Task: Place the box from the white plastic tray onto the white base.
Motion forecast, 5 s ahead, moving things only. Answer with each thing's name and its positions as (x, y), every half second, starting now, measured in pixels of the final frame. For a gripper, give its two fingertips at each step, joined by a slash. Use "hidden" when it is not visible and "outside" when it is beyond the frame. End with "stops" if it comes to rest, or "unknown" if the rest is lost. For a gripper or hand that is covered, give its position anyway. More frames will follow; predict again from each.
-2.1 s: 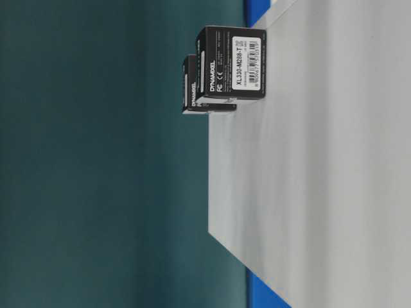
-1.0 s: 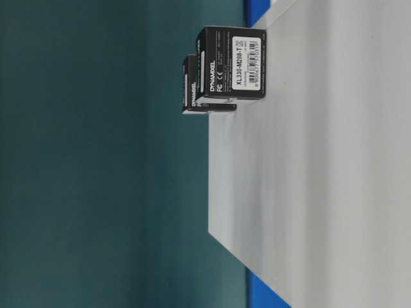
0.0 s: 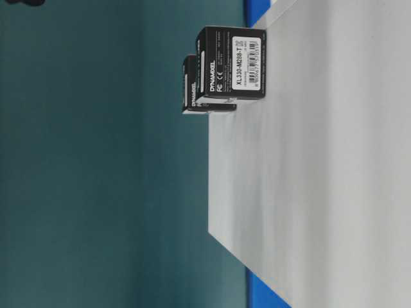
black Dynamixel box: hidden hidden hidden hidden hidden hidden (161, 14) (211, 25) (261, 35) (267, 35) (267, 35)
black robot gripper: outside outside outside outside outside outside (165, 1)/(154, 17) (219, 14)/(204, 28) (273, 25)/(253, 40) (281, 26)/(259, 40) (283, 35)/(257, 47)

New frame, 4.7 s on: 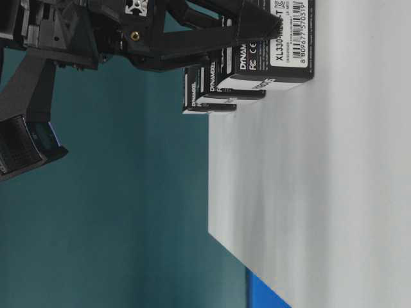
black robot gripper: (282, 26)/(260, 40) (284, 41)/(255, 52) (174, 43)/(168, 60) outside outside outside outside outside outside outside outside

